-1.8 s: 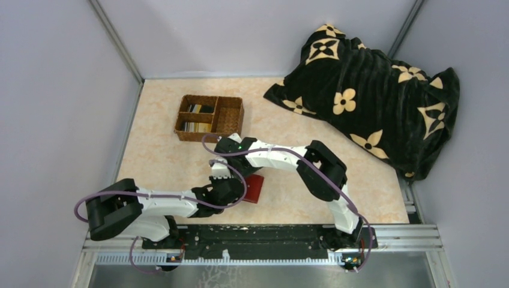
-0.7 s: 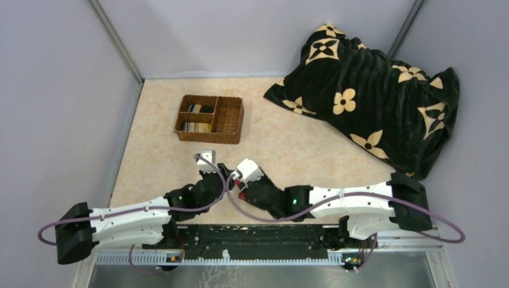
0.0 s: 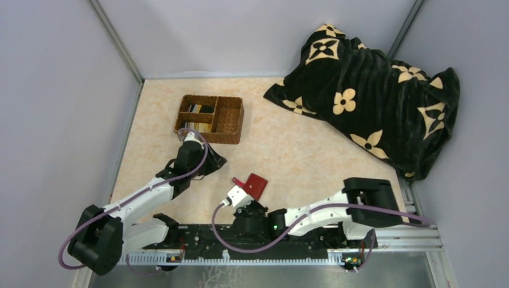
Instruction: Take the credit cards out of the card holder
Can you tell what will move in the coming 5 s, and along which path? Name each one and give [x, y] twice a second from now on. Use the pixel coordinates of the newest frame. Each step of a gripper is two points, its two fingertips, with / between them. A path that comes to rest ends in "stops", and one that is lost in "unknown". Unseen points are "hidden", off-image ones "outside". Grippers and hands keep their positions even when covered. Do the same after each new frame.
red card holder: [254, 187] [254, 187] [251, 179] [251, 178] [251, 178] [253, 177] [258, 175] stops
robot's right gripper: [247, 200]/[247, 200] [249, 210]/[249, 210] [266, 188]/[266, 188] [259, 180]/[265, 177] [243, 186]/[250, 179] [248, 183]/[255, 176] [253, 178]/[254, 178] [255, 176]/[257, 174] [250, 182]/[260, 171] [254, 177]/[263, 170] [255, 178]/[263, 170]

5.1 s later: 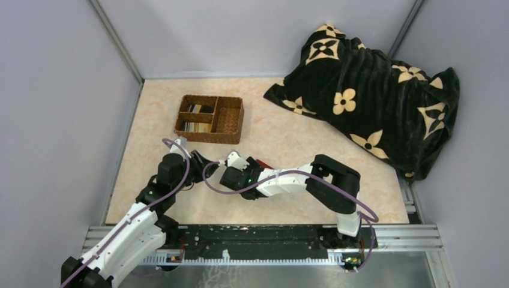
red card holder: [260, 172] hidden [262, 170] [267, 169] [276, 162] hidden [285, 141] [282, 142] [273, 151] [264, 171] [264, 181]
robot's left gripper: [212, 166]/[218, 164] [215, 167]/[221, 165] [216, 167]/[222, 165] [216, 168]/[222, 166] [216, 168]/[221, 166] [215, 168]/[221, 166] [217, 169]/[223, 167] [218, 170]/[224, 168] [224, 167]/[229, 165] [229, 161]/[233, 160] [251, 175]/[255, 175]
robot's right gripper: [255, 178]/[263, 170] [254, 176]/[265, 165] [257, 179]/[268, 168] [264, 174]/[274, 165] [272, 164]/[282, 156] [284, 149]/[294, 144] [288, 135]/[293, 132] [295, 133]/[295, 133] [280, 151]/[280, 151] [276, 183]/[276, 183] [275, 186]/[275, 186]

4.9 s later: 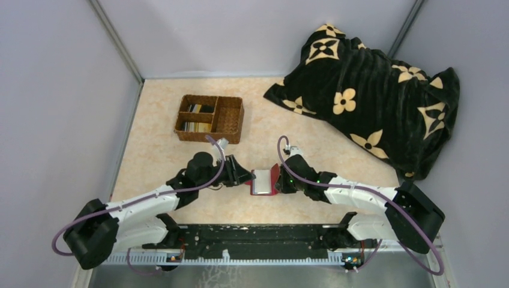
robot's left gripper: [250, 175]/[255, 175] [249, 181]/[254, 180] [249, 182]/[254, 181] [250, 182]/[255, 181] [252, 180]/[257, 179] [251, 180]/[257, 179] [256, 177]/[261, 176] [260, 179]/[266, 178] [254, 177]/[265, 176] [258, 180]/[269, 178] [271, 178]/[281, 177]
robot's right gripper: [275, 186]/[275, 186] [277, 187]/[277, 187] [278, 185]/[285, 185] [290, 178]/[294, 178] [272, 172]/[276, 171] [282, 184]/[282, 184] [287, 191]/[287, 191] stops

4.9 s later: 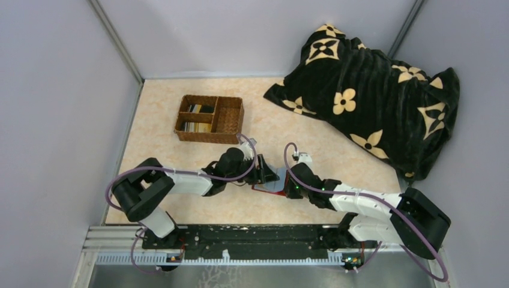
robot's left gripper: [269, 178]/[279, 178] [274, 180]/[284, 180] [282, 180]/[293, 181] [269, 171]/[280, 171] [259, 173]/[272, 174] stops
robot's right gripper: [284, 190]/[284, 190] [287, 189]/[287, 189] [296, 185]/[296, 185] [290, 187]/[291, 187] [284, 186]/[289, 186] [282, 185]/[287, 185] [283, 184]/[287, 184] [279, 187]/[283, 188] [278, 186]/[282, 187] [276, 181]/[279, 182] [273, 179]/[276, 179]

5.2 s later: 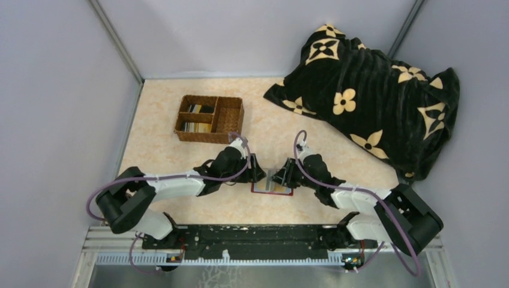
gold credit card: [270, 179] [266, 180] [266, 180] [268, 180] [269, 180] [269, 180] [269, 180] [270, 180] [275, 178] [281, 177] [285, 175]
robot's left gripper: [252, 173]/[265, 174] [242, 168]/[256, 168] [253, 169]/[265, 170] [263, 172]/[274, 173] [260, 159]/[270, 161] [261, 174]/[271, 176] [262, 179]/[272, 180] [263, 178]/[272, 179] [265, 178]/[274, 178] [262, 177]/[273, 177] [254, 162]/[265, 163]
robot's right gripper: [271, 178]/[274, 178] [264, 175]/[268, 176] [268, 174]/[271, 174] [270, 183]/[274, 183] [270, 183]/[274, 184] [271, 183]/[275, 184] [272, 183]/[276, 184] [273, 184]/[274, 185] [278, 185]/[278, 185] [286, 181]/[286, 181] [291, 180]/[291, 180]

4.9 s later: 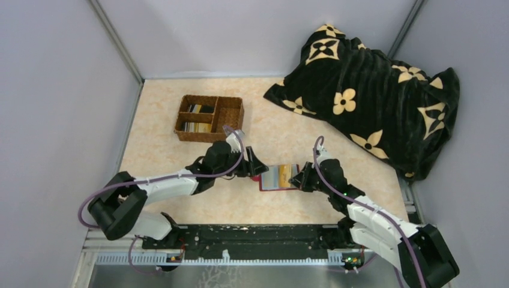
gold credit card: [285, 176] [284, 169] [283, 162] [282, 160] [281, 163] [280, 165] [280, 165] [279, 161] [270, 149] [255, 137] [251, 134]
wicker basket: [209, 119] [209, 119] [209, 119] [210, 122] [211, 126] [212, 131] [217, 139] [221, 144] stops
robot's left gripper: [257, 167]/[268, 168] [232, 130]/[251, 128] [213, 108]/[231, 106] [204, 121]/[221, 119] [205, 131]/[222, 129] [207, 141]/[224, 140] [220, 151]/[236, 149] [225, 157]/[241, 156] [223, 131]/[240, 129] [225, 130]/[238, 131] [231, 129]/[240, 135]
robot's right gripper: [290, 180]/[290, 180] [296, 169]/[296, 169] [290, 161]/[290, 161] [287, 168]/[287, 168] [286, 169]/[286, 169] [285, 169]/[285, 169] [285, 168]/[285, 168] [285, 166]/[285, 166] [276, 147]/[276, 147] [262, 140]/[262, 140] [260, 134]/[260, 134]

